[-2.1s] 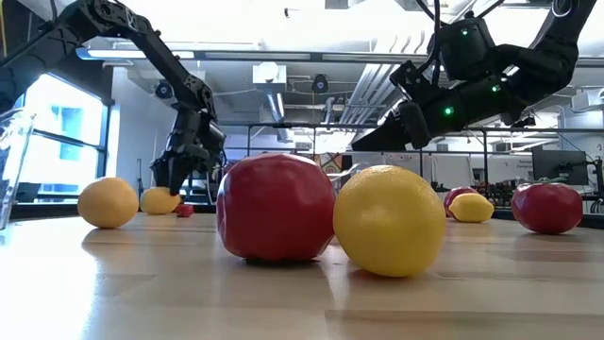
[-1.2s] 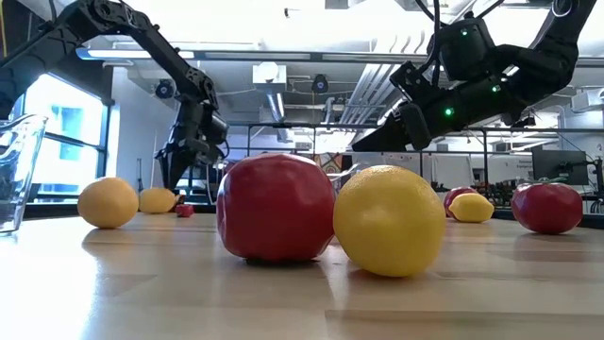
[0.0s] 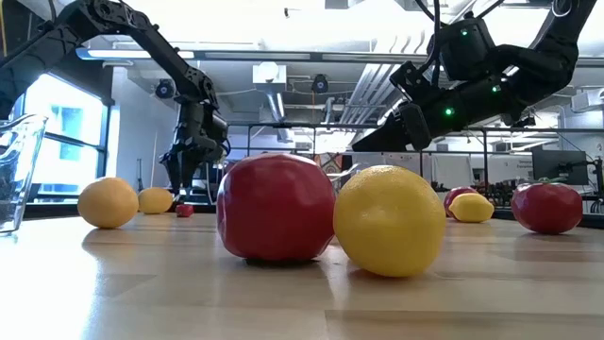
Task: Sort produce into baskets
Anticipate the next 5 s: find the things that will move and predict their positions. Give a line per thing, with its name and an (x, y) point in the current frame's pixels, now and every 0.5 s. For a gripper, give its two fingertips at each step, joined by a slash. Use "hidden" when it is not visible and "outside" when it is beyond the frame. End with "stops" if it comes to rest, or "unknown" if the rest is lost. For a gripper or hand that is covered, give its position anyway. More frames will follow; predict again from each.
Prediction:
robot's left gripper: (176, 190)/(183, 187) (176, 191)/(184, 187) (176, 190)/(183, 187) (179, 171)/(186, 168) (172, 177)/(180, 173) (160, 180)/(172, 179) (158, 182)/(170, 181) (152, 188)/(164, 187) (164, 174)/(172, 172) (166, 174)/(162, 179) (162, 181)/(161, 184)

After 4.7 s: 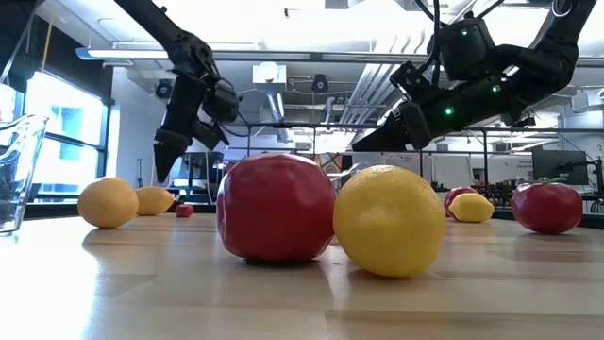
orange-yellow lemon: (152, 200) (152, 200) (151, 200) (149, 200) (144, 199) (139, 198) (195, 144) (261, 83) (296, 44) (313, 28) (328, 22)
robot's left gripper: (164, 178)/(161, 181) (165, 184)/(164, 187) (159, 185)/(159, 189) (156, 186)/(159, 191) (147, 196)/(149, 204) (141, 196)/(143, 202) (175, 155)/(179, 156) (267, 76)/(269, 66) (295, 44)/(292, 30) (315, 24)/(310, 6) (316, 25)/(312, 7)
robot's right gripper: (353, 150)/(353, 150) (353, 150)/(353, 150) (353, 150)/(353, 150) (353, 150)/(353, 150) (353, 150)/(353, 150) (353, 150)/(353, 150) (353, 147)/(353, 147) (347, 127)/(347, 128) (312, 63)/(319, 81) (308, 27)/(316, 48) (314, 28)/(319, 43)

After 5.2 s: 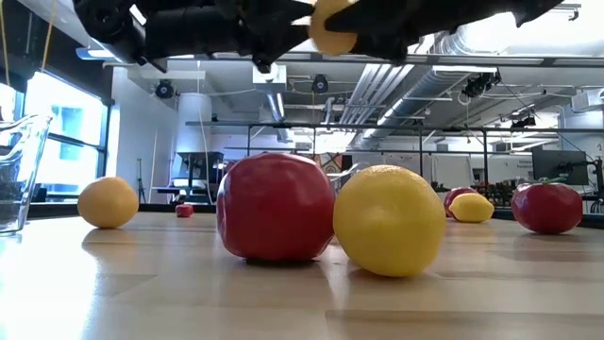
orange-yellow lemon: (335, 22) (417, 23) (565, 63) hidden hidden hidden hidden hidden hidden hidden hidden
robot's left gripper: (316, 29)/(313, 11) (309, 41)/(304, 21) (308, 47)/(304, 28) (308, 51)/(303, 33) (307, 55)/(303, 37) (307, 59)/(302, 42) (306, 62)/(301, 45) (302, 78)/(300, 66) (296, 92)/(295, 90) (295, 86)/(295, 86) (293, 93)/(293, 93)
robot's right gripper: (330, 26)/(334, 42) (417, 27)/(412, 52) outside outside outside outside outside outside (419, 107)/(418, 108) (386, 165)/(386, 167) (342, 198)/(349, 197)

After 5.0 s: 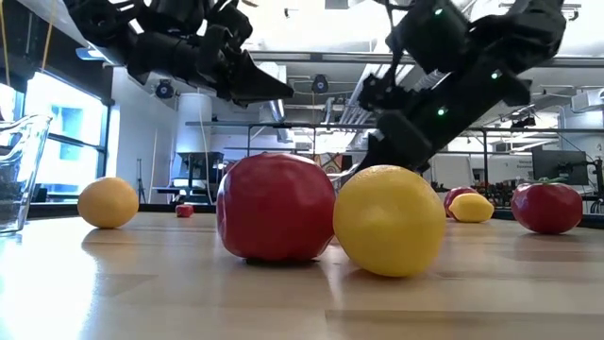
small red berry: hidden hidden hidden hidden hidden (325, 154) (333, 176) hidden hidden hidden hidden
robot's left gripper: (293, 93)/(293, 93) (292, 96)/(292, 96) (291, 98)/(291, 98) (289, 104)/(289, 104) (278, 100)/(278, 100) (284, 107)/(284, 107) (296, 102)/(296, 102) (297, 104)/(297, 104) stops
robot's right gripper: (342, 198)/(349, 197) (336, 213)/(341, 215) (338, 216)/(343, 218) (336, 214)/(339, 215) (321, 155)/(321, 155) (330, 147)/(330, 147) (333, 180)/(333, 180) (338, 189)/(339, 189) (340, 178)/(341, 178) (334, 153)/(334, 153) (352, 150)/(352, 150)

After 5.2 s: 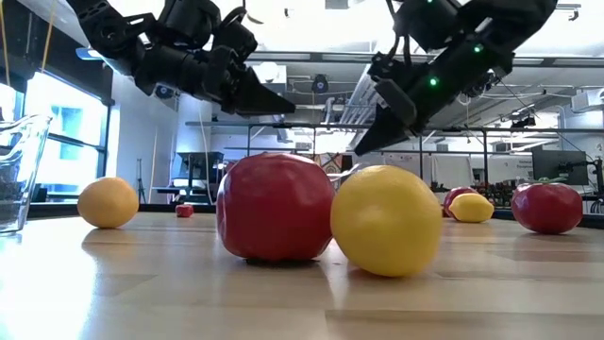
red apple: hidden hidden hidden hidden hidden hidden (305, 116) (300, 67) (294, 40) stops
robot's left gripper: (295, 109)/(295, 109) (295, 109)/(295, 109) (295, 107)/(295, 107) (294, 108)/(294, 108) (292, 111)/(292, 111) (282, 92)/(282, 92) (265, 83)/(263, 89) (261, 52)/(261, 71) (268, 23)/(271, 37) (276, 27)/(282, 41) (283, 24)/(289, 41)
robot's right gripper: (357, 154)/(357, 154) (343, 157)/(349, 159) (299, 168)/(320, 168) (292, 191)/(312, 189) (287, 199)/(303, 198) (296, 155)/(309, 160) (298, 95)/(308, 112) (295, 33)/(301, 65) (293, 18)/(297, 52) (292, 10)/(296, 47) (293, 12)/(297, 49)

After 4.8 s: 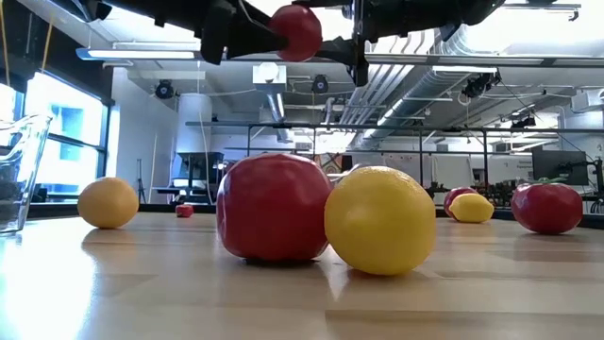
red apple: (294, 33) (295, 42) (293, 49) (266, 70) (240, 48) (214, 27) (184, 25) (79, 2) hidden hidden hidden
robot's left gripper: (281, 25)/(289, 41) (283, 29)/(287, 46) (279, 38)/(282, 56) (256, 58)/(253, 73) (220, 51)/(210, 53) (201, 33)/(188, 30) (181, 28)/(160, 16) (80, 10)/outside outside outside outside
robot's right gripper: (293, 11)/(296, 47) (293, 23)/(300, 64) (315, 17)/(321, 54) (333, 98)/(336, 102) (306, 125)/(306, 125) (298, 146)/(298, 146) (315, 160)/(315, 160) (325, 149)/(325, 149) (327, 153)/(327, 153) stops

